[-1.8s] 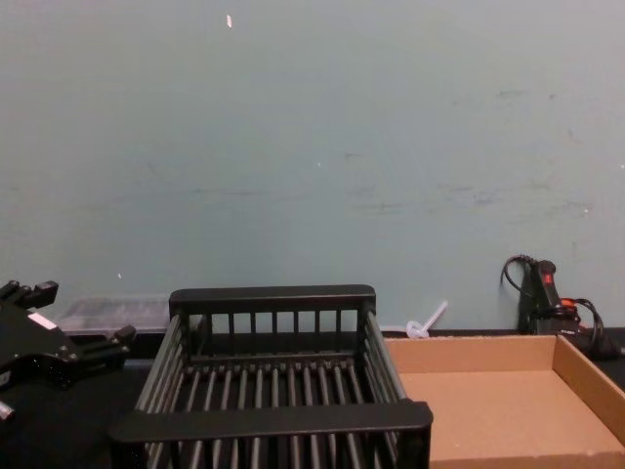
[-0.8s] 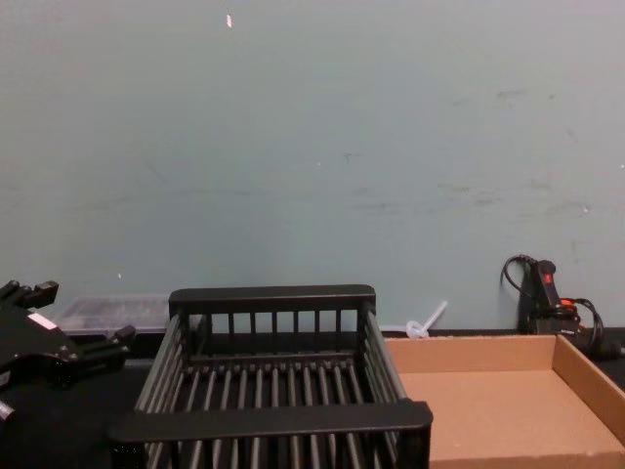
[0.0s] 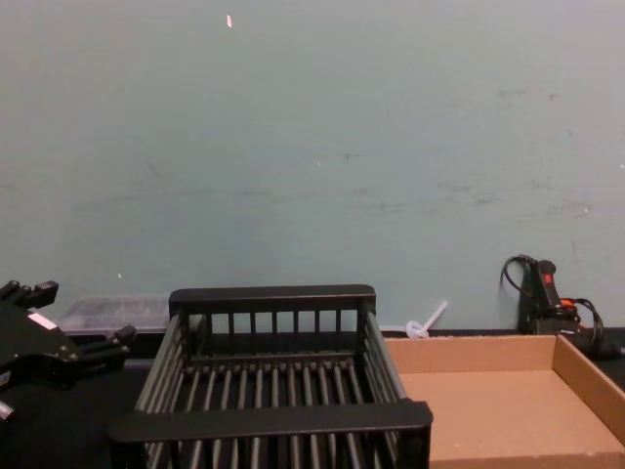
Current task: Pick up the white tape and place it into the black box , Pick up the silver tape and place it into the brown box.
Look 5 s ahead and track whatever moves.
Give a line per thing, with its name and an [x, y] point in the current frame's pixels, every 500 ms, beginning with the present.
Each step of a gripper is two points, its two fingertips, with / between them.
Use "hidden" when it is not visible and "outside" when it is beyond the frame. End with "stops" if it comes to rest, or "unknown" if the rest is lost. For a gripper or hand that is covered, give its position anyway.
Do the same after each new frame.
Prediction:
white tape roll: hidden hidden hidden hidden hidden [485, 368] [426, 354] [367, 340] [344, 333] [343, 397] [343, 412]
right gripper: outside outside outside outside outside [508, 337]/[516, 331] [451, 324]/[459, 317] [393, 310]/[402, 303] [371, 304]/[380, 296] [362, 308]/[387, 292] [346, 316]/[399, 286]

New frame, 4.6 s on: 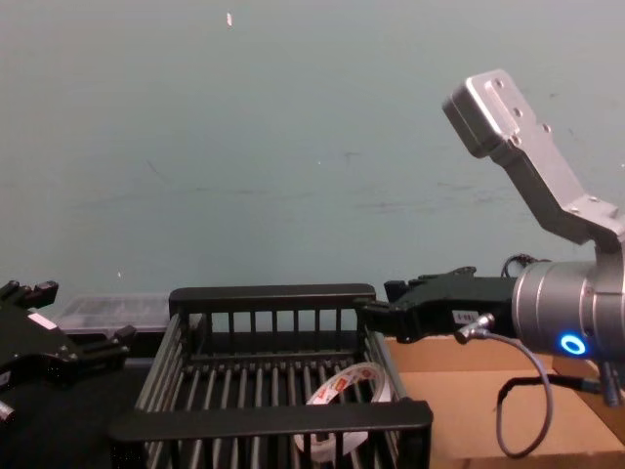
right gripper: [359, 309]/[389, 291] [343, 318]/[401, 284] [378, 312]/[439, 277] [414, 307]/[476, 269] [447, 334]/[508, 291] [475, 410]/[535, 355] [473, 457]/[531, 416] [478, 467]/[538, 456] outside outside outside

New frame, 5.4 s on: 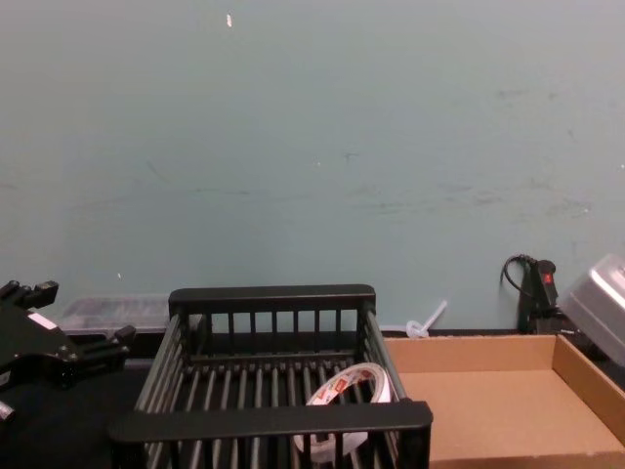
silver tape roll: hidden hidden hidden hidden hidden hidden [547, 379] [548, 369] [547, 364] [547, 373] [547, 389]
right gripper: outside outside outside outside outside outside [552, 358]/[566, 348] [553, 348]/[567, 340] [552, 344]/[566, 336] stops

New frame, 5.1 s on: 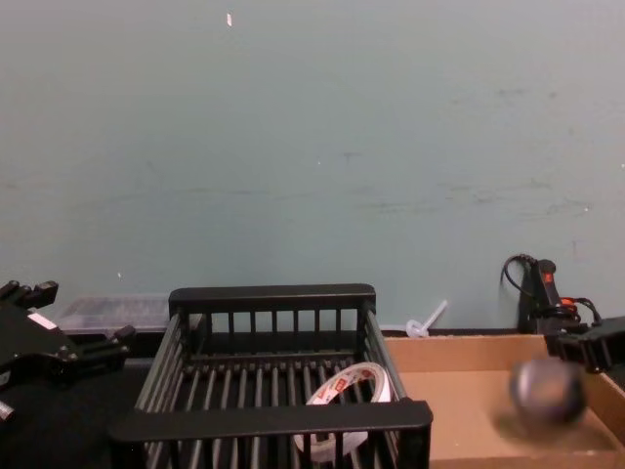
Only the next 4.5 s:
silver tape roll: [547, 393] [556, 422] stops
right gripper: [548, 345]/[569, 334] [533, 351]/[583, 328] [527, 353]/[590, 325] [546, 328]/[602, 299] [579, 285]/[621, 257] [599, 290]/[623, 263] [602, 295]/[623, 269] stops

